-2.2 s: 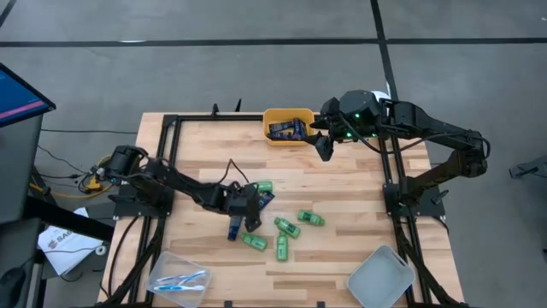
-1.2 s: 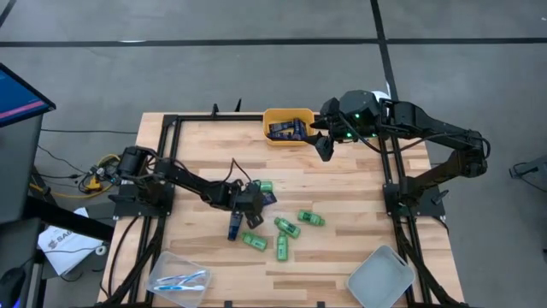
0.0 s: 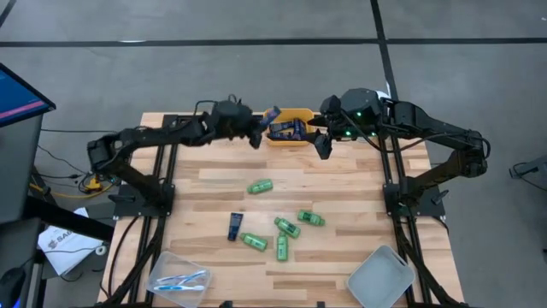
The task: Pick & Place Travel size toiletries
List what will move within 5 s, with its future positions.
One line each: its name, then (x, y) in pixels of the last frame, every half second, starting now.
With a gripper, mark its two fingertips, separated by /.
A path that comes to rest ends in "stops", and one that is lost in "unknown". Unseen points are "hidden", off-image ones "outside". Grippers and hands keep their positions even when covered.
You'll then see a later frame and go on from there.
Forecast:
dark blue tube: (268, 118) (285, 118) (283, 125) stops
dark blue tube: (235, 226) (235, 226) (235, 226) (235, 226) (235, 226) (235, 226) (235, 226) (235, 226) (236, 224) (236, 218) (243, 182)
robot's left gripper: (263, 124)/(267, 128) (279, 121)/(282, 126) (276, 129)/(280, 133) (276, 127)/(280, 135) (246, 152)/(252, 165) (209, 207)/(218, 216) (218, 221)/(229, 229) (224, 229)/(236, 236) (224, 230)/(232, 235) (224, 227)/(228, 231) (235, 189)/(240, 192)

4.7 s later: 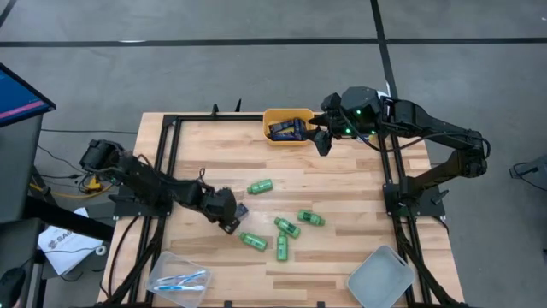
dark blue tube: (236, 216) (247, 159) (261, 141) (276, 123) (280, 121) stops
robot's left gripper: (227, 219)/(231, 223) (242, 166)/(247, 168) (261, 121)/(266, 124) (272, 122)/(276, 126) (270, 124)/(274, 128) (267, 118)/(276, 126) (250, 94)/(258, 104) (220, 115)/(225, 125) (216, 123)/(220, 132) (214, 128)/(215, 137) (207, 126)/(208, 136)
robot's right gripper: (301, 133)/(309, 122) (301, 133)/(308, 122) (301, 133)/(308, 122) (301, 133)/(308, 122) (301, 133)/(308, 122) (302, 134)/(309, 123) (308, 166)/(315, 155) (318, 198)/(322, 185) (320, 223)/(323, 210) (321, 227)/(323, 214) (322, 223)/(323, 218)

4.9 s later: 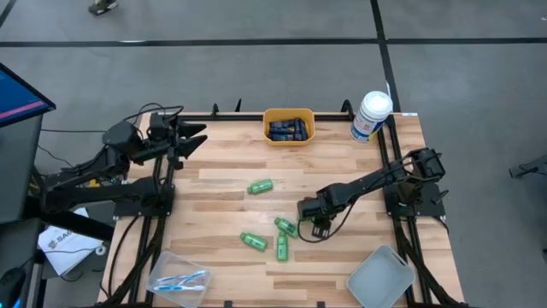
small green bottle: (312, 218) (329, 234) (346, 250) (361, 266) (368, 281) (366, 285) stops
robot's left gripper: (207, 126)/(208, 136) (213, 137)/(212, 147) (208, 144)/(207, 153) (205, 143)/(204, 154) (218, 156)/(217, 165) (221, 164)/(221, 172) (218, 163)/(216, 171) (218, 173)/(217, 176) stops
robot's right gripper: (321, 224)/(323, 216) (320, 222)/(321, 218) (341, 246)/(344, 242) (373, 283)/(377, 280) (381, 301)/(385, 298) (377, 302)/(382, 298) (367, 300)/(379, 289) (355, 268)/(366, 257) (314, 225)/(321, 213) (270, 199)/(271, 184) (243, 199)/(240, 185)

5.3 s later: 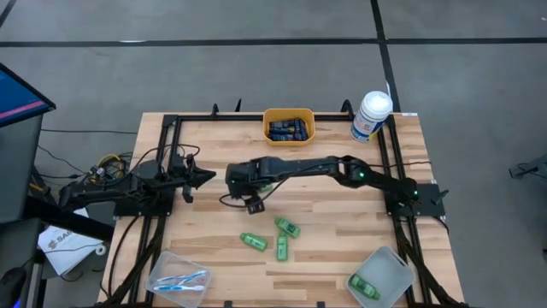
small green bottle: (260, 187) (260, 187) (261, 187) (264, 185) (269, 174) (269, 172) (269, 170) (270, 169) (270, 169) (274, 169) (281, 174)
robot's right gripper: (246, 200)/(243, 186) (247, 193)/(244, 179) (250, 198)/(248, 185) (252, 192)/(252, 192) (259, 172)/(260, 170) (261, 165)/(269, 152) (263, 164)/(274, 154) (263, 166)/(275, 157) (262, 170)/(274, 162) (267, 175)/(277, 168) (270, 177)/(276, 172)

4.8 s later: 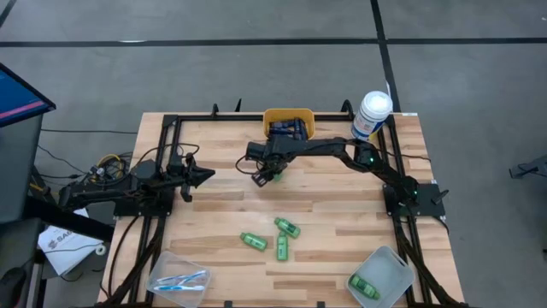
small green bottle: (276, 169) (288, 180) (322, 230) (379, 287) (379, 282) stops
robot's right gripper: (269, 176)/(274, 172) (281, 186)/(286, 180) (322, 234)/(329, 227) (372, 275)/(380, 269) (380, 287)/(389, 277) (332, 254)/(340, 241) (285, 218)/(292, 207) (276, 224)/(280, 212) (278, 223)/(282, 213) (279, 214)/(287, 203) (289, 222)/(301, 213)

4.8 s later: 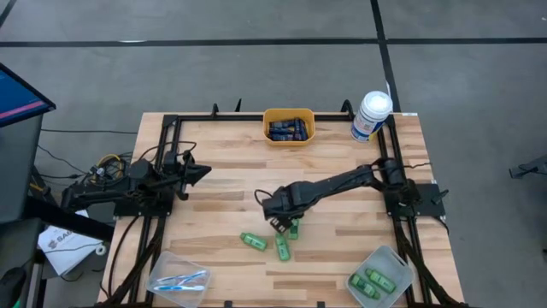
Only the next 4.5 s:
small green bottle: (294, 226) (297, 227) (300, 227) (314, 232) hidden hidden hidden hidden hidden (385, 272)
robot's right gripper: (288, 218)/(298, 208) (291, 228)/(303, 220) (296, 230)/(301, 225) (309, 232)/(313, 227) (364, 253)/(371, 249) (385, 273)/(392, 270) (380, 279)/(391, 271) (339, 256)/(355, 243) (291, 244)/(304, 232) (270, 250)/(284, 237)

